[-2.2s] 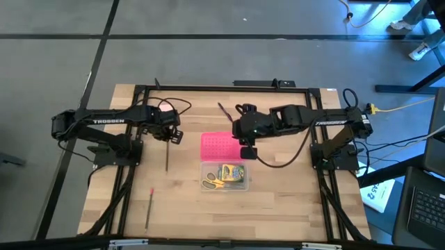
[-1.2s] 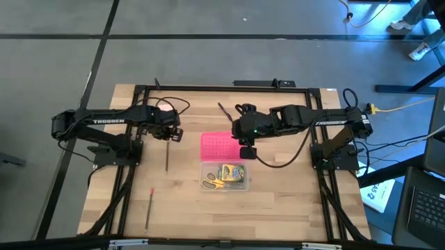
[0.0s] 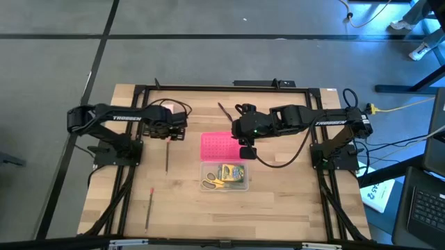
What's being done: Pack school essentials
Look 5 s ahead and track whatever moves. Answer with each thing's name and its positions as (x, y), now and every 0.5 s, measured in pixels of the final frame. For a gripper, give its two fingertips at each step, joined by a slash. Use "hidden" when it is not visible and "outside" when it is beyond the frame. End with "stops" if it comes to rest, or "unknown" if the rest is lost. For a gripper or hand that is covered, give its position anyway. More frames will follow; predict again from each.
robot's left gripper: (162, 137)/(172, 138) (163, 137)/(172, 139) (163, 138)/(173, 140) (166, 140)/(175, 141) (166, 141)/(176, 142) (167, 141)/(176, 142) (166, 141)/(175, 142) (168, 142)/(175, 142) (170, 141)/(172, 142) stops

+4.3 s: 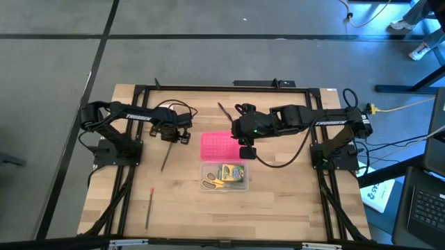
dark pencil with pink eraser: (168, 154) (167, 154) (166, 153) (169, 158) (176, 161) hidden hidden hidden hidden hidden hidden
robot's left gripper: (171, 141)/(172, 141) (172, 141)/(172, 142) (173, 143)/(173, 144) (175, 146)/(175, 146) (185, 150)/(186, 151) (198, 157)/(198, 157) (218, 162)/(218, 163) (227, 166)/(227, 167) (230, 171)/(230, 172) stops
robot's right gripper: (232, 137)/(232, 130) (232, 137)/(232, 130) (232, 152)/(231, 145) (239, 164)/(237, 157) (250, 169)/(248, 162) (251, 170)/(249, 163) (253, 166)/(251, 159) (252, 161)/(251, 154) stops

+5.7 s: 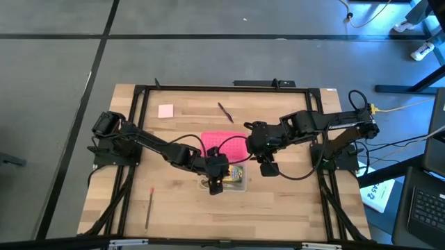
robot's left gripper: (229, 173)/(229, 174) (229, 172)/(230, 175) (229, 171)/(230, 177) (221, 169)/(223, 176) (188, 177)/(192, 182) (159, 188)/(165, 191) (149, 189)/(155, 191) (150, 189)/(156, 191) (149, 190)/(155, 192) (150, 190)/(154, 192) (152, 192)/(153, 192)
robot's right gripper: (251, 160)/(250, 153) (251, 160)/(250, 153) (251, 160)/(250, 153) (251, 160)/(250, 153) (250, 160)/(249, 153) (247, 160)/(246, 153) (246, 160)/(245, 153) (240, 160)/(239, 153) stops

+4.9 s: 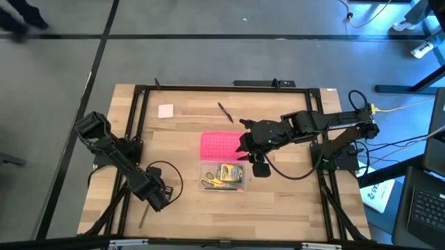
dark pencil with pink eraser: (147, 210) (147, 210) (158, 209) (172, 199) (185, 190) (197, 183) hidden hidden (220, 183) stops
robot's left gripper: (152, 191)/(153, 192) (155, 191)/(156, 191) (169, 191)/(169, 192) (185, 187)/(186, 188) (195, 180)/(196, 181) (206, 177)/(206, 178) (220, 175)/(220, 176) (228, 174)/(228, 175) stops

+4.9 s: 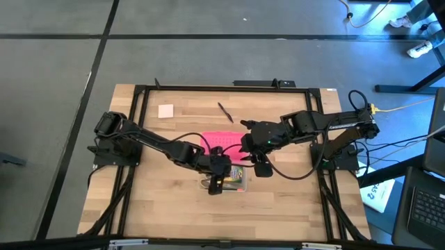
robot's left gripper: (229, 174)/(229, 176) (230, 175)/(230, 178) (230, 173)/(230, 179) (215, 162)/(216, 168) (196, 146)/(198, 151) (191, 145)/(193, 150) (186, 143)/(188, 148) (180, 140)/(183, 145) (180, 137)/(184, 141) stops
robot's right gripper: (242, 160)/(240, 153) (241, 160)/(240, 153) (241, 160)/(239, 153) (240, 160)/(238, 153) (234, 160)/(233, 152) (238, 114)/(242, 109) (232, 109)/(235, 104) (229, 115)/(232, 111) (229, 116)/(232, 112) (228, 118)/(231, 115) (228, 120)/(231, 117)

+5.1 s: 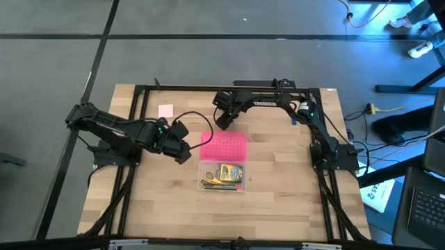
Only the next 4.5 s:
dark purple pen: hidden hidden hidden hidden hidden (218, 169) (218, 180) (216, 181) stops
robot's left gripper: (180, 136)/(183, 140) (180, 136)/(183, 141) (180, 136)/(184, 141) (180, 136)/(183, 141) (180, 139)/(183, 144) (178, 149)/(181, 154) (177, 154)/(179, 160) stops
robot's right gripper: (228, 120)/(231, 117) (229, 120)/(230, 118) (228, 118)/(229, 116) (225, 125)/(226, 123) (227, 149)/(228, 146) (228, 173)/(229, 170) (228, 181)/(229, 178) (228, 186)/(228, 183) (227, 186)/(228, 182) (227, 185)/(228, 178)

